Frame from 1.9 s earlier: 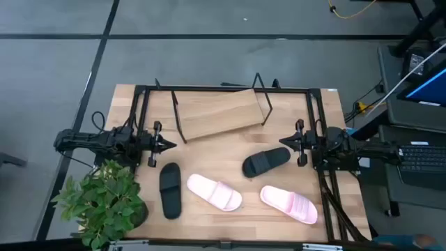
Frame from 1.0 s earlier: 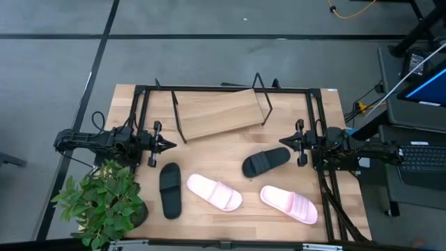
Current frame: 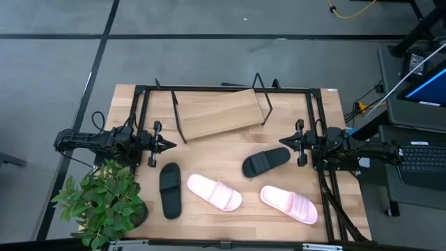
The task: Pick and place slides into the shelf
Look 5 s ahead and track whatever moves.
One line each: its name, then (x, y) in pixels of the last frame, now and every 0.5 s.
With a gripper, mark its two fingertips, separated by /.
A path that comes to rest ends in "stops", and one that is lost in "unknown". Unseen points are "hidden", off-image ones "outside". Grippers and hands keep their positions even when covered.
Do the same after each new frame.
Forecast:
robot's right gripper: (279, 141)/(279, 140) (279, 141)/(279, 140) (279, 141)/(279, 140) (279, 141)/(279, 140) (279, 141)/(279, 140) (279, 141)/(279, 140) (279, 141)/(279, 140) (276, 144)/(276, 144) (274, 146)/(274, 145) stops

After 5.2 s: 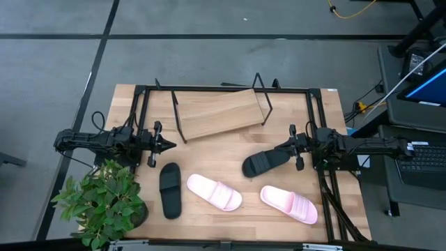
robot's right gripper: (274, 149)/(274, 148) (275, 148)/(274, 148) (274, 145)/(274, 144) (278, 142)/(277, 141) (272, 147)/(272, 147) (270, 150)/(270, 150) (270, 149)/(269, 148) (266, 145)/(266, 144) stops

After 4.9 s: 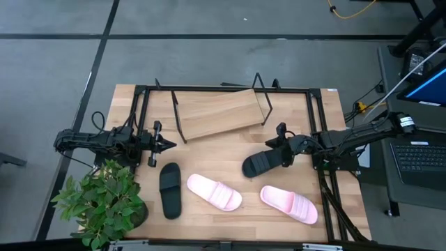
black slide sandal: (266, 162) (266, 162) (266, 162) (266, 162) (265, 162) (261, 162) (261, 162) (252, 152) (250, 129) (243, 114) (237, 107)
robot's right gripper: (265, 144)/(265, 143) (265, 145)/(265, 141) (268, 147)/(265, 140) (268, 153)/(264, 148) (263, 157)/(259, 151) (260, 161)/(256, 155) (257, 156)/(257, 156) (253, 143)/(253, 143) (257, 121)/(257, 120) (249, 102)/(249, 101) (243, 96)/(243, 95)

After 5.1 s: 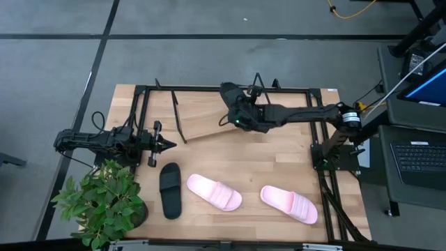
black slide sandal: (236, 105) (244, 104) (249, 104) stops
robot's right gripper: (242, 98)/(242, 97) (249, 94)/(249, 94) (254, 95)/(254, 95) stops

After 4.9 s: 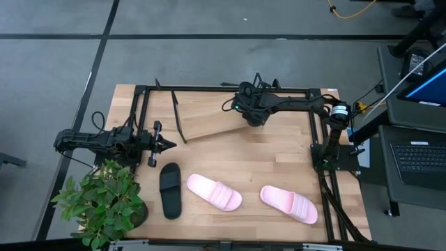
robot's right gripper: (256, 96)/(256, 95) (256, 96)/(256, 95) (256, 96)/(256, 96) (255, 98)/(255, 97) (255, 99)/(256, 97) (254, 100)/(256, 96) (254, 100)/(256, 95) (252, 102)/(254, 97) (251, 103)/(253, 98) (247, 101)/(249, 97) (237, 106)/(239, 101)

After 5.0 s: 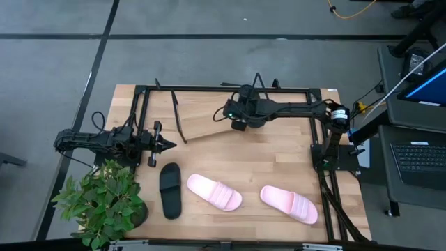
robot's left gripper: (177, 145)/(177, 145) (176, 147)/(176, 147) (176, 147)/(176, 147) (176, 147)/(176, 147) (176, 147)/(176, 147) (176, 147)/(176, 147) (176, 148)/(176, 148) (174, 154)/(174, 154) (174, 154)/(174, 154) (177, 151)/(177, 151) (177, 157)/(177, 157)
robot's right gripper: (237, 106)/(239, 101) (235, 110)/(235, 110) (241, 132)/(241, 132) (233, 147)/(234, 147) (234, 141)/(234, 141) (249, 140)/(249, 140) (252, 145)/(252, 145) stops

